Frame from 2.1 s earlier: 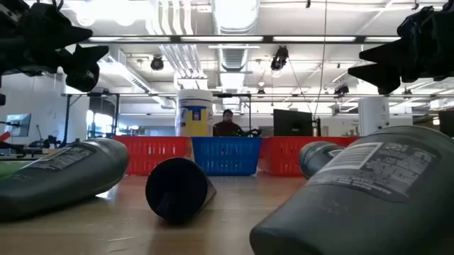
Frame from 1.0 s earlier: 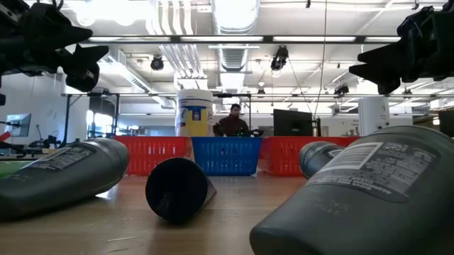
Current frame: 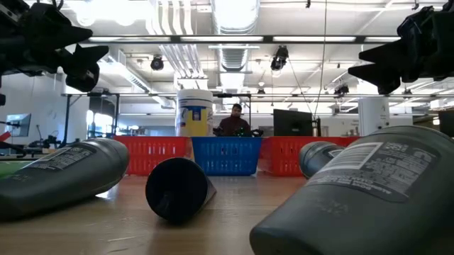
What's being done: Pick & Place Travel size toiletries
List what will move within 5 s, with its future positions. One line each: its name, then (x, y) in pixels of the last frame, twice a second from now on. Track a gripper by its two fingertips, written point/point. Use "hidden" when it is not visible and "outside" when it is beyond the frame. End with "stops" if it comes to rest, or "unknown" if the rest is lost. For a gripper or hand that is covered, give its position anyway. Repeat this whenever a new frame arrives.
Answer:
small green bottle: hidden hidden hidden hidden hidden hidden hidden hidden (399, 85) (377, 105) hidden
robot's right gripper: (359, 58)/(348, 72) (360, 56)/(348, 73) (357, 45)/(351, 82) (356, 42)/(352, 77) (367, 31)/(371, 68) outside outside outside (436, 129)/(447, 136) (352, 107)/(365, 113) (353, 136)/(374, 141)

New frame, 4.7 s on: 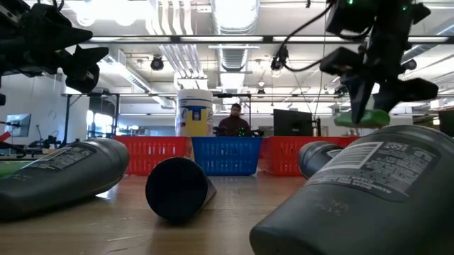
small green bottle: hidden hidden hidden hidden hidden (358, 127) (355, 105) hidden hidden hidden hidden
robot's right gripper: (357, 124)/(370, 128) (348, 133)/(374, 140) (355, 97)/(395, 115) (345, 157)/(390, 166) (354, 175)/(396, 180) (334, 124)/(349, 130) (343, 108)/(356, 110) (351, 132)/(373, 131) (355, 95)/(389, 105) (407, 94)/outside (406, 119)/outside

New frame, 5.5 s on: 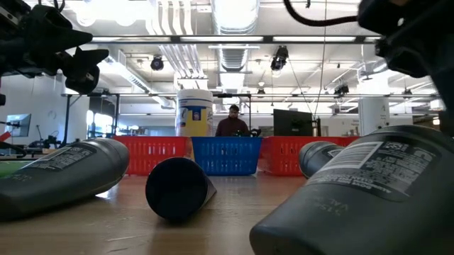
dark gray bottle: hidden hidden hidden hidden hidden (325, 78) (305, 101) hidden hidden hidden hidden
dark gray bottle: (328, 162) (328, 162) (328, 162) (328, 162) (328, 162) (328, 162) (328, 162) (328, 162) (328, 162) (328, 162) (317, 155)
robot's left gripper: (104, 54)/(90, 41) (104, 54)/(90, 41) (104, 57)/(91, 44) (105, 63)/(92, 51) stops
robot's right gripper: outside outside (446, 139)/outside outside (441, 185)/outside (364, 96)/(403, 105) (273, 114)/(293, 122) (276, 145)/(301, 151) (269, 120)/(302, 132) (293, 128)/(346, 142) (305, 179)/(359, 186)

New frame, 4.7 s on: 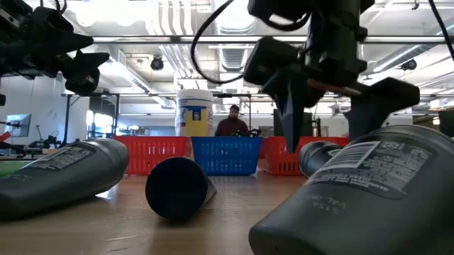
dark gray bottle: (328, 162) (310, 150) (293, 138) (275, 126) hidden hidden hidden hidden hidden hidden hidden
dark gray bottle with barcode: (370, 199) (370, 199) (370, 199) (370, 199) (370, 199) (370, 199) (370, 199) (370, 199) (367, 198) (353, 195) (306, 121)
robot's right gripper: (296, 150)/(354, 164) (313, 175)/(350, 180) (261, 85)/(283, 96) (259, 126)/(282, 133) (268, 87)/(292, 106) (364, 50)/(335, 97) outside/(354, 63) outside/(321, 121) outside/(330, 164) (449, 194)/(351, 183) (309, 105)/(313, 114)

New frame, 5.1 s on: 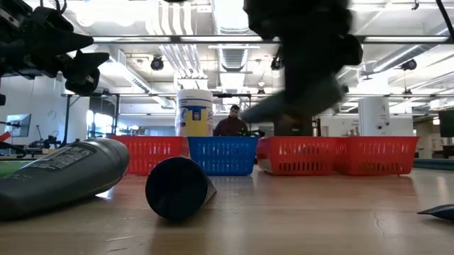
dark gray bottle with barcode: (295, 103) (276, 113) (285, 136) (281, 141) stops
robot's right gripper: (287, 95)/(302, 103) (265, 115)/(286, 118) (267, 135)/(296, 140) (284, 109)/(321, 113) (383, 113)/(424, 135) outside outside outside outside outside outside

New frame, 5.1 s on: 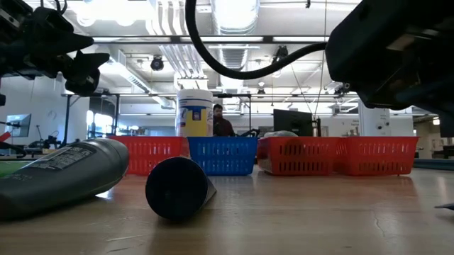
dark blue tube: (451, 207) (428, 155) (387, 93) (320, 81) (274, 70) (243, 61) (243, 64) (236, 64) (231, 60) (227, 57) (228, 60)
robot's left gripper: (105, 64)/(92, 52) (105, 64)/(92, 52) (108, 27)/(96, 11) (114, 30)/(106, 10) (121, 43)/(113, 26) (138, 15)/(132, 13) (184, 27)/(187, 31) (205, 44)/(215, 47) (213, 55)/(226, 58) stops
robot's right gripper: outside (444, 144)/outside (347, 106)/(362, 111) (287, 99)/(297, 104) (263, 76)/(270, 80) (245, 62)/(251, 66) (245, 66)/(249, 69) (237, 64)/(241, 67) (228, 58)/(232, 61) (224, 56)/(227, 59) (226, 60)/(229, 63)

